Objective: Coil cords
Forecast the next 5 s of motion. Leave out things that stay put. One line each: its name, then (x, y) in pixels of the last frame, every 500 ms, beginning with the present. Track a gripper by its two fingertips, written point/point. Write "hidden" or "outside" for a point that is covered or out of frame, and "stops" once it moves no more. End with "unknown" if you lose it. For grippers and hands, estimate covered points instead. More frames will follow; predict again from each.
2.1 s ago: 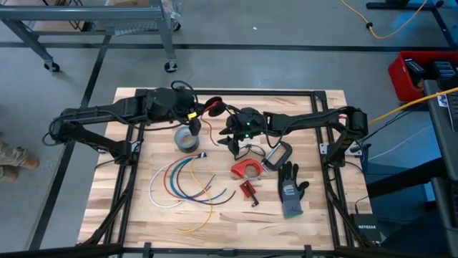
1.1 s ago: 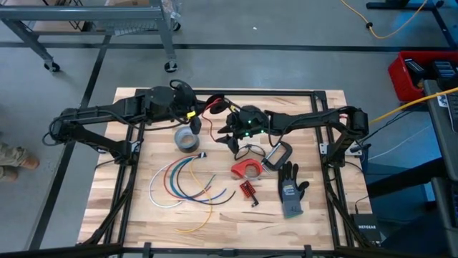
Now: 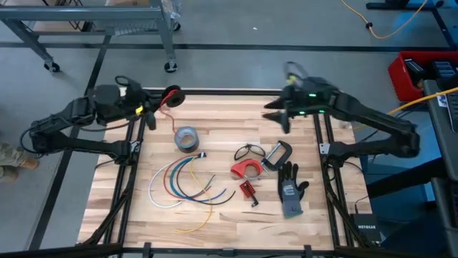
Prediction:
black spool of red wire: (172, 97) (180, 115) (195, 125) (218, 128) (224, 126) (231, 123) (237, 120) (237, 120) (239, 122) (241, 126) (242, 131)
robot's left gripper: (171, 97)/(171, 97) (177, 116)/(177, 116) (195, 127)/(195, 127) (216, 129)/(216, 129) (234, 124)/(234, 124) (236, 119)/(236, 119) (236, 121)/(236, 121) (236, 121)/(236, 121) (237, 122)/(237, 122) (239, 126)/(239, 126) (239, 133)/(239, 133)
robot's right gripper: (261, 117)/(263, 109) (282, 122)/(281, 113) (270, 126)/(270, 120) (259, 133)/(260, 129) (257, 139)/(257, 134) (253, 144)/(253, 137) (243, 146)/(244, 138) (240, 147)/(240, 143) (240, 148)/(240, 147) (247, 145)/(247, 145) (256, 131)/(256, 131)

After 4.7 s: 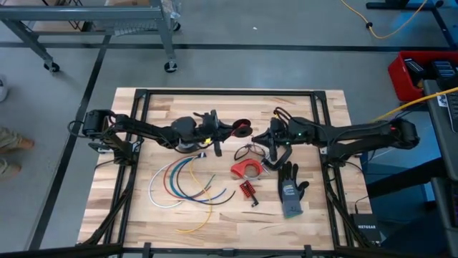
black spool of red wire: (242, 128) (242, 133) (241, 130) (240, 128) (239, 125) (240, 123) (241, 127) (239, 130) (237, 133) (234, 136) (229, 138)
robot's left gripper: (240, 129)/(240, 129) (238, 135)/(238, 135) (237, 131)/(237, 131) (236, 128)/(236, 128) (234, 123)/(234, 123) (238, 124)/(238, 124) (237, 127)/(237, 127) (232, 130)/(232, 130) (232, 135)/(232, 135) (231, 136)/(231, 136) (224, 139)/(224, 139)
robot's right gripper: (252, 140)/(252, 140) (258, 128)/(258, 128) (254, 128)/(254, 128) (245, 130)/(245, 129) (231, 137)/(231, 136) (233, 138)/(233, 138) (236, 140)/(236, 140) (237, 141)/(237, 140) (238, 143)/(239, 141) (241, 145)/(242, 143) (247, 148)/(248, 146)

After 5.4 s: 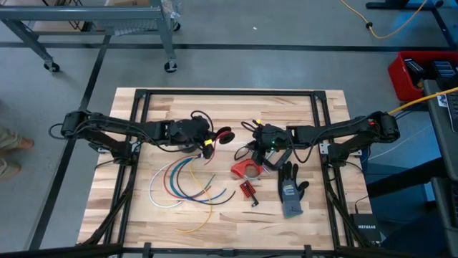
black spool of red wire: (225, 136) (223, 144) (223, 152) (223, 158) (223, 160) (224, 161) (225, 163) stops
robot's left gripper: (220, 135)/(220, 135) (218, 142)/(218, 142) (219, 149)/(219, 149) (218, 156)/(218, 156) (219, 157)/(219, 157) (220, 160)/(220, 160) (221, 160)/(221, 160) (222, 159)/(222, 159) (222, 160)/(222, 160) (220, 153)/(220, 155) (209, 147)/(210, 151)
robot's right gripper: (248, 147)/(249, 145) (247, 146)/(249, 142) (237, 147)/(239, 138) (235, 157)/(234, 147) (232, 159)/(230, 150) (231, 157)/(230, 151) (232, 159)/(230, 153) (231, 158)/(230, 155) (229, 159)/(229, 159) stops

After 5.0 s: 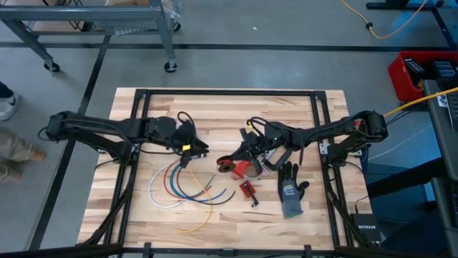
black spool of red wire: (225, 165) (225, 166) (228, 146) (229, 134) (229, 131) (228, 130) (229, 131) (229, 132) (228, 131) (228, 130) (228, 121)
robot's left gripper: (209, 147)/(210, 151) (202, 149)/(203, 151) (205, 152)/(207, 158) (215, 143)/(218, 148) (215, 139)/(218, 143) (215, 140)/(218, 143) (216, 143)/(219, 148) (216, 140)/(219, 146) (216, 140)/(219, 146) (217, 142)/(218, 144) (218, 145)/(219, 145)
robot's right gripper: (229, 160)/(229, 159) (229, 159)/(229, 159) (232, 142)/(232, 142) (234, 127)/(234, 127) (234, 126)/(234, 125) (234, 124)/(234, 124) (234, 126)/(234, 126) (234, 128)/(234, 128) (234, 125)/(234, 125) (234, 126)/(234, 125) (234, 116)/(234, 116)

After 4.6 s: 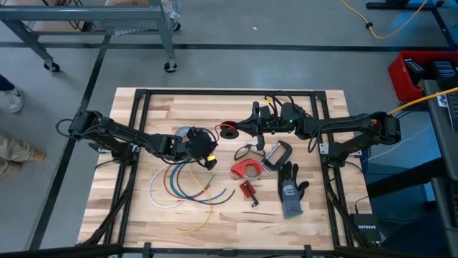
black spool of red wire: (228, 130) (228, 119) (229, 121) (229, 125) (231, 133) (233, 144) (233, 150) (232, 153) (230, 156) (228, 151) (227, 143)
robot's left gripper: (217, 143)/(218, 144) (221, 147)/(221, 147) (237, 156)/(237, 156) (244, 153)/(244, 153) (242, 155)/(242, 155) (242, 153)/(242, 153) (241, 151)/(241, 151) (230, 149)/(230, 149) (221, 151)/(221, 151) stops
robot's right gripper: (234, 126)/(234, 125) (234, 113)/(234, 113) (237, 108)/(237, 108) (236, 118)/(236, 118) (234, 130)/(234, 130) (233, 139)/(233, 139) (236, 145)/(236, 145) (236, 152)/(236, 152) (235, 156)/(235, 156) (231, 147)/(231, 147) (231, 137)/(231, 137)

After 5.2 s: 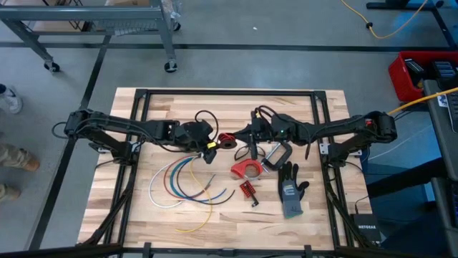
black spool of red wire: (227, 141) (226, 133) (226, 127) (228, 125) (230, 124) (233, 122) (240, 118) (250, 118) (249, 122) (247, 125) (243, 126)
robot's left gripper: (220, 149)/(220, 149) (222, 146)/(222, 146) (228, 142)/(228, 142) (228, 139)/(228, 139) (228, 134)/(228, 134) (232, 126)/(232, 126) (233, 119)/(233, 119) (236, 116)/(236, 116) (237, 123)/(237, 123) stops
robot's right gripper: (231, 134)/(231, 134) (231, 126)/(231, 126) (232, 121)/(232, 121) (230, 126)/(230, 126) (234, 123)/(234, 123) (237, 117)/(237, 117) (245, 114)/(245, 114) (257, 113)/(257, 113) (258, 115)/(258, 115) (251, 118)/(251, 118) (247, 119)/(247, 119)

